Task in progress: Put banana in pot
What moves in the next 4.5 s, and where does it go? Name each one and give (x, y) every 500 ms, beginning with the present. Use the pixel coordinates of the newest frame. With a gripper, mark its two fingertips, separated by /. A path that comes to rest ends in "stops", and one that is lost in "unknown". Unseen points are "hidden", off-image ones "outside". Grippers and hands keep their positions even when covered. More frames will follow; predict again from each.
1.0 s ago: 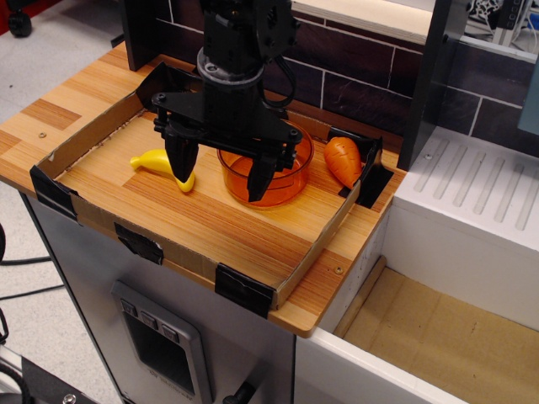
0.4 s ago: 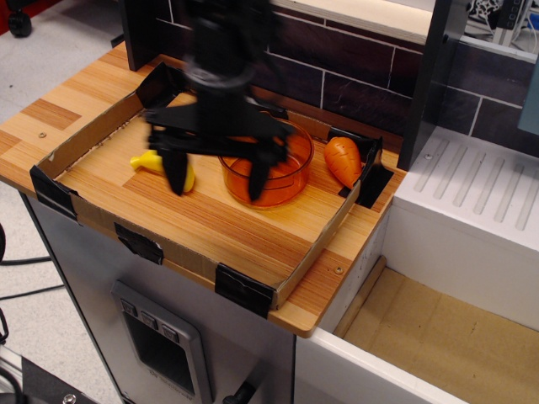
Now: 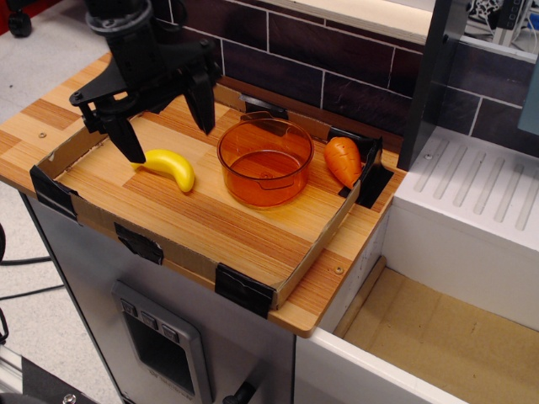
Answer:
yellow toy banana: (168, 166) (168, 166) (168, 166) (168, 166) (169, 163) (171, 158) (239, 129) (261, 130) (275, 154) (275, 154)
black robot gripper: (140, 162)/(208, 134) (145, 167)/(189, 128) (153, 179)/(180, 141) (150, 190)/(179, 154) (153, 183)/(176, 157) (156, 174)/(176, 151) (225, 144)/(243, 123) (247, 144)/(264, 124) (248, 156)/(274, 132) (235, 114)/(273, 77)

